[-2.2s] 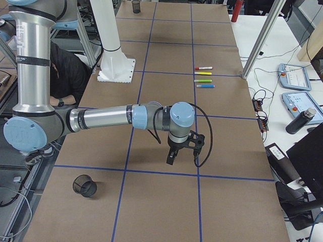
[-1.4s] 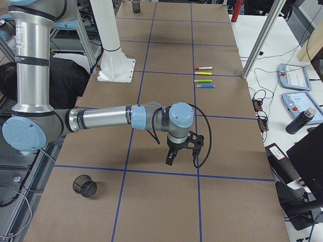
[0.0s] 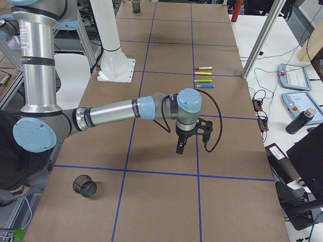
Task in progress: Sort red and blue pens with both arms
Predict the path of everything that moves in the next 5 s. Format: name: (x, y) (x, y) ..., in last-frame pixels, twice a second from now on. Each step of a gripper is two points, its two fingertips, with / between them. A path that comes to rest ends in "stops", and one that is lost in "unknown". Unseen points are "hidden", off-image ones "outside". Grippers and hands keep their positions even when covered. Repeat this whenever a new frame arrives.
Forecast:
robot's left gripper: outside outside/(191, 2) outside/(197, 4) (202, 11)/(202, 16) (198, 35)/(198, 40) (198, 51)/(199, 57) (197, 60)/(198, 65) (198, 63)/(198, 68) (199, 65)/(199, 69) stops
robot's right gripper: (185, 136)/(180, 152) (190, 131)/(187, 147) (194, 122)/(192, 138) (204, 104)/(203, 118) (205, 98)/(205, 110) (204, 95)/(204, 106) (202, 92)/(202, 104) stops

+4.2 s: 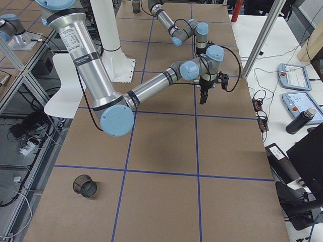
robot's left gripper: (199, 65)/(200, 70) (200, 67)/(201, 70) (200, 67)/(200, 70) (199, 67)/(200, 71) (198, 68)/(199, 71) (198, 69)/(199, 71) (199, 69)/(199, 70) (203, 61)/(204, 62) (207, 51)/(208, 52) (210, 41)/(210, 41) (212, 36)/(213, 37)
robot's right gripper: (202, 92)/(201, 104) (202, 92)/(201, 104) (202, 92)/(201, 104) (202, 93)/(201, 104) (202, 93)/(201, 104) (202, 93)/(201, 104) (202, 93)/(202, 105) (202, 92)/(202, 104) (199, 87)/(200, 97) (202, 79)/(203, 89) (205, 77)/(206, 86)

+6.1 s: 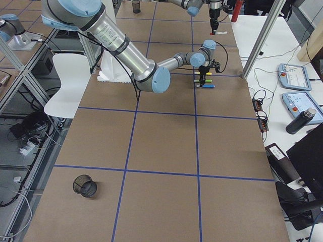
blue pen: (205, 86) (205, 86) (205, 86) (205, 86) (205, 86) (205, 86) (205, 86) (205, 86) (206, 86) (207, 84) (208, 80)

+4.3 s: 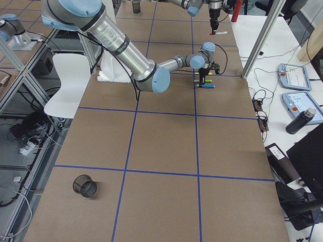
blue pen: (206, 86) (208, 81) (208, 87) (207, 99) (200, 112) (193, 125) (187, 138) (181, 152) (169, 159) (150, 158) (131, 158)
white pen with red cap: (219, 33) (218, 32) (212, 26) (202, 17) (192, 13) hidden hidden hidden hidden hidden hidden
robot's left gripper: (213, 35)/(213, 36) (212, 35)/(213, 36) (207, 29)/(208, 29) (196, 20)/(196, 20) (184, 16)/(185, 16) (182, 12)/(182, 13) (182, 9)/(182, 10) (178, 2)/(178, 2) outside outside outside
robot's right gripper: (200, 86)/(201, 87) (202, 80)/(202, 82) (204, 84)/(204, 86) (201, 98)/(201, 100) (192, 109)/(191, 111) (191, 127)/(192, 129) (187, 140)/(188, 143) (175, 154)/(176, 157) (164, 161)/(165, 164) (147, 158)/(147, 161) (126, 152)/(125, 155)

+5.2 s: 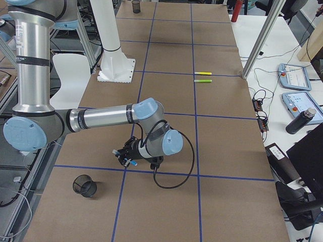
blue pen: (125, 158) (110, 163) (95, 168) (83, 172) (78, 174) (78, 178) (78, 182) (82, 184) stops
robot's right gripper: (118, 152)/(117, 156) (97, 157)/(96, 160) (86, 162)/(84, 165) (79, 165)/(76, 168) (72, 167)/(69, 170) (71, 168)/(68, 171) (73, 176)/(70, 179) (76, 174)/(68, 182) (87, 178)/(73, 195) (118, 187)/(107, 206) (149, 178)/(138, 196)

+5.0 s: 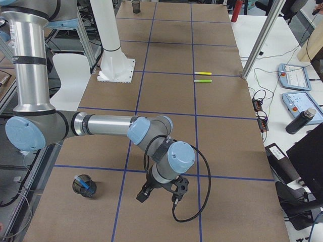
robot's right gripper: (151, 178)/(140, 196) (175, 171)/(165, 189) (189, 156)/(181, 174) (194, 150)/(187, 167) (194, 147)/(187, 164) stops

